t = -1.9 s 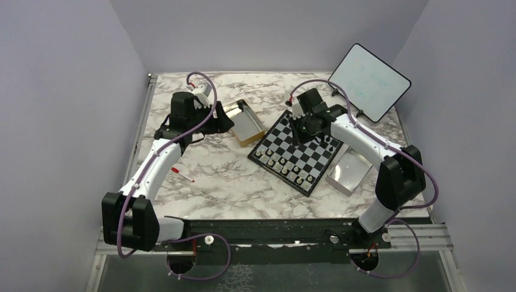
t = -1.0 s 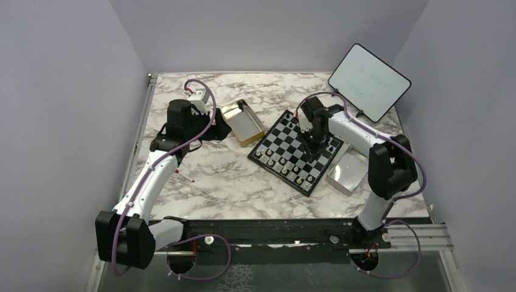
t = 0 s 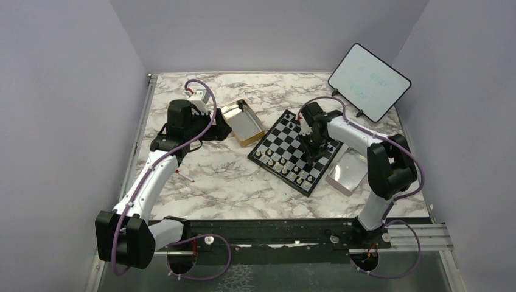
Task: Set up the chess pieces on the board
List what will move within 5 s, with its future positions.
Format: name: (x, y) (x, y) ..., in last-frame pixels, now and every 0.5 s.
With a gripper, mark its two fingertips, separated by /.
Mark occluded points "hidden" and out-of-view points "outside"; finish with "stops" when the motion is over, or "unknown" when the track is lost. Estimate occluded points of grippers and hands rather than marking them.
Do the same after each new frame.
black chess piece: (310, 162) (310, 162) (311, 157) (314, 145) (319, 140) stops
robot's right gripper: (309, 163)/(314, 161) (310, 162)/(313, 161) (310, 162)/(312, 162) (312, 146)/(313, 146) (319, 141)/(320, 141) stops

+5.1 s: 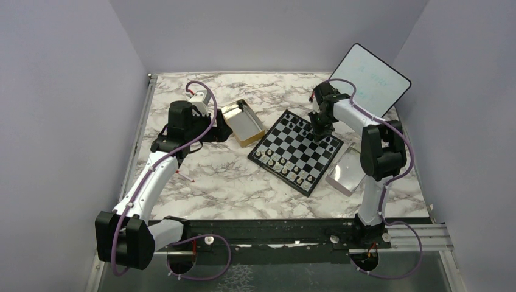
robot's left gripper: (214, 129)/(232, 130) (213, 128)/(232, 130) (208, 136)/(228, 133) (208, 139)/(224, 133) (208, 144)/(225, 139) (208, 143)/(225, 139) (207, 143)/(224, 138) (207, 143)/(224, 138) (207, 143)/(224, 139) (206, 144)/(223, 139) (205, 114)/(216, 105)
robot's right gripper: (316, 140)/(319, 140) (315, 141)/(320, 140) (313, 125)/(319, 125) (269, 112)/(275, 111) (246, 105)/(252, 103) (237, 103)/(242, 100) (239, 110)/(243, 106) (240, 110)/(245, 105) (241, 108)/(241, 108) (238, 103)/(239, 103) (240, 102)/(243, 99)

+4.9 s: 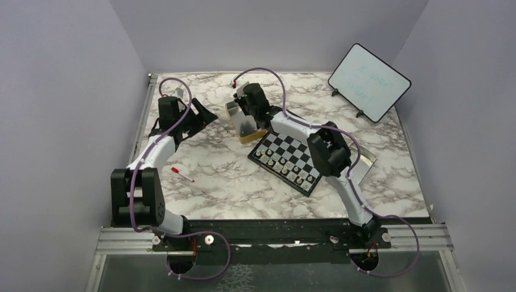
robot's left gripper: (205, 125)/(216, 116) (212, 95)/(219, 88) (220, 100)/(225, 95) (223, 104)/(227, 99) (223, 107)/(227, 103) (222, 112)/(226, 108) (222, 115)/(226, 111) (222, 115)/(226, 111) (219, 114)/(224, 109) (213, 100)/(219, 95) (220, 110)/(227, 107)
robot's right gripper: (241, 104)/(244, 102) (242, 106)/(246, 103) (241, 108)/(245, 105) (241, 109)/(242, 107) (236, 112)/(239, 110) (239, 113)/(244, 109) (240, 113)/(247, 108) (238, 111)/(242, 108) (240, 110)/(240, 110) (244, 102)/(244, 102) (266, 113)/(266, 113)

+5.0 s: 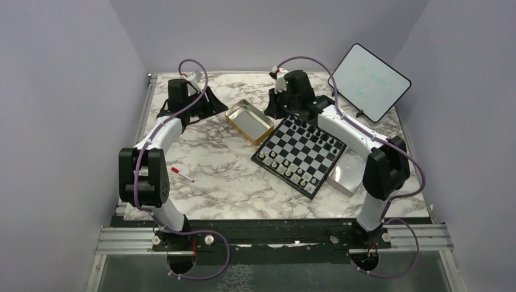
black chess piece: hidden (300, 147) (304, 155) (305, 158) (305, 158) (305, 158) (305, 158) (305, 158) (305, 158) (305, 158) (312, 152)
robot's left gripper: (220, 110)/(227, 107) (220, 125)/(233, 126) (209, 127)/(228, 129) stops
robot's right gripper: (266, 113)/(266, 113) (296, 145)/(296, 145) (305, 156)/(306, 156) stops

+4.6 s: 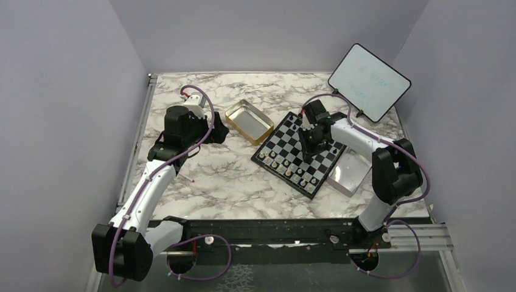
black chess piece: (305, 158) (313, 150) (322, 142) (329, 138) (334, 141) (339, 144) (340, 144) (340, 144) (340, 144) hidden hidden
robot's left gripper: (208, 127)/(228, 129) (208, 127)/(228, 129) (209, 128)/(229, 130) (209, 128)/(229, 131) (209, 128)/(229, 131) (210, 128)/(230, 131) (210, 128)/(230, 131) (210, 129)/(230, 131) (221, 133)/(232, 128) (233, 128)/(241, 124) (235, 125)/(243, 120)
robot's right gripper: (303, 158)/(308, 157) (305, 158)/(306, 157) (310, 148)/(312, 148) (337, 135)/(339, 135) (339, 139)/(340, 139) (339, 142)/(341, 142) (339, 143)/(342, 143) (337, 140)/(344, 141) (321, 136)/(328, 137) (316, 141)/(323, 141) (315, 144)/(322, 144)

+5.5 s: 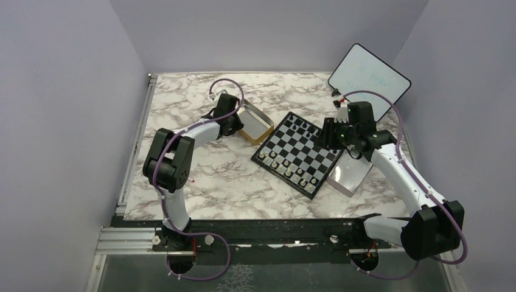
gold metal tin: (252, 122) (249, 121) (248, 118) (256, 113) (259, 114) (262, 114) stops
robot's left gripper: (237, 127)/(240, 125) (234, 118)/(234, 118) (236, 110)/(236, 110) (247, 103)/(247, 103) (253, 106)/(253, 106) (254, 106)/(254, 106) (254, 105)/(255, 106) (254, 107)/(256, 108) (250, 101)/(260, 104) (239, 85)/(257, 91) (229, 130)/(246, 139)
robot's right gripper: (315, 143)/(322, 143) (315, 143)/(322, 143) (315, 143)/(322, 143) (316, 143)/(322, 143) (316, 142)/(322, 142) (316, 142)/(322, 142) (316, 143)/(322, 143) (316, 143)/(322, 143) (315, 142)/(325, 142) (314, 139)/(333, 136) (321, 148)/(341, 146)

